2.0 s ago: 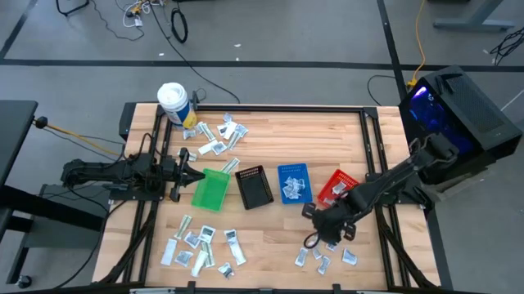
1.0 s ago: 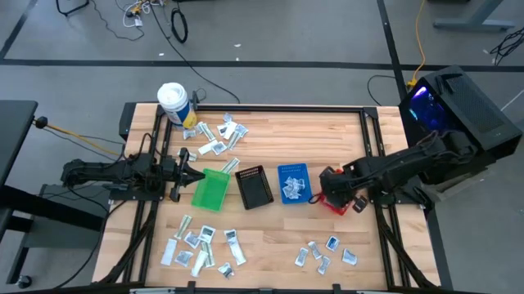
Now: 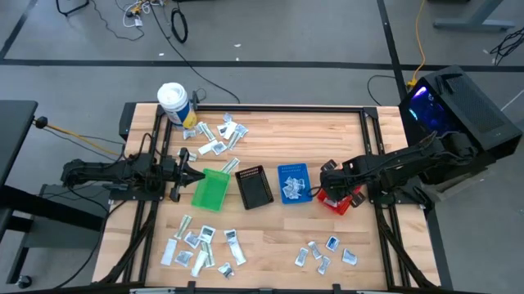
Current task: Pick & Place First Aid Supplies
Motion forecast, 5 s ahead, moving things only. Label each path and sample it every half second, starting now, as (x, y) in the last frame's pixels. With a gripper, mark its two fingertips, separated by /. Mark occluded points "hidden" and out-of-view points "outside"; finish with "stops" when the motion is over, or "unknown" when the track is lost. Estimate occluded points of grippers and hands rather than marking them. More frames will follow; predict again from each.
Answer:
robot's right gripper: (335, 190)/(332, 186) (337, 192)/(331, 184) (327, 200)/(320, 189) (331, 225)/(318, 211) (334, 245)/(320, 233) (337, 250)/(323, 239) (337, 249)/(323, 237) (335, 247)/(325, 238) (334, 245)/(327, 239) (336, 245)/(329, 239) (327, 243)/(320, 236)

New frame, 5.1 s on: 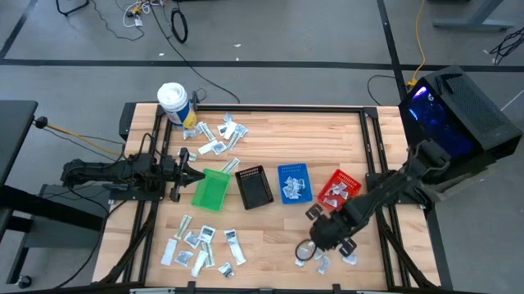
robot's right gripper: (324, 240)/(318, 232) (313, 220)/(308, 212) (303, 196)/(300, 187) (298, 189)/(295, 180) (295, 189)/(293, 181) (296, 191)/(293, 183) (296, 189)/(293, 180) (301, 194)/(296, 181) (307, 217)/(298, 203) (313, 241)/(304, 226) (312, 247)/(314, 232)

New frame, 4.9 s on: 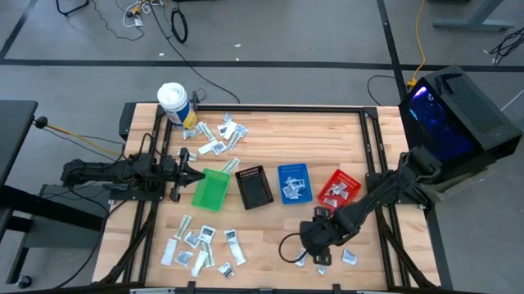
robot's right gripper: (312, 248)/(313, 232) (313, 244)/(319, 231) (312, 245)/(319, 233) (312, 245)/(319, 234) (314, 243)/(318, 237) (316, 240)/(317, 239) (314, 238)/(314, 238) (296, 211)/(296, 211) (292, 179)/(292, 179) (298, 172)/(298, 172) (324, 176)/(324, 176)

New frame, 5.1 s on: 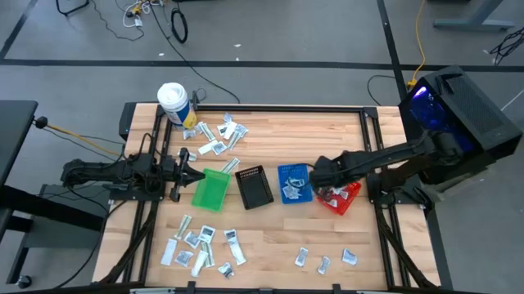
robot's right gripper: (330, 177)/(330, 177) (339, 183)/(339, 183) (335, 186)/(336, 184) (322, 198)/(326, 189) (318, 236)/(314, 222) (324, 269)/(313, 257) (330, 278)/(317, 268) (332, 280)/(319, 272) (332, 272)/(320, 265) (332, 267)/(322, 260) (329, 266)/(323, 262)

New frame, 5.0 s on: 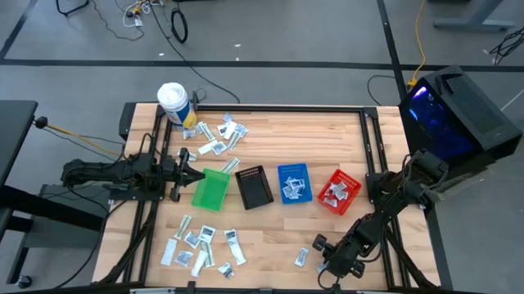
small white sachet: (324, 265) (324, 264) (321, 252) (323, 228) (329, 205) (332, 194) hidden hidden hidden hidden (337, 189)
robot's right gripper: (329, 266)/(323, 262) (328, 268)/(323, 264) (319, 260)/(314, 255) (322, 234)/(319, 228) (334, 211)/(333, 206) (335, 199)/(336, 193) (342, 199)/(343, 194) (340, 197)/(342, 186) (329, 209)/(328, 196) (319, 243)/(311, 228) (315, 264)/(304, 252)

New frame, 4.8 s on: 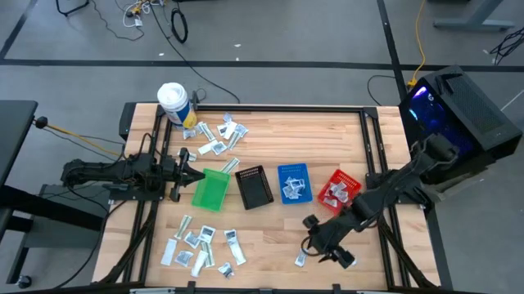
robot's right gripper: (319, 262)/(308, 249) (308, 268)/(297, 258) (302, 269)/(292, 259) (306, 265)/(295, 256) (304, 265)/(298, 258) (302, 264)/(298, 259) (302, 265)/(297, 260) (301, 260)/(297, 254) (303, 258)/(299, 252) stops

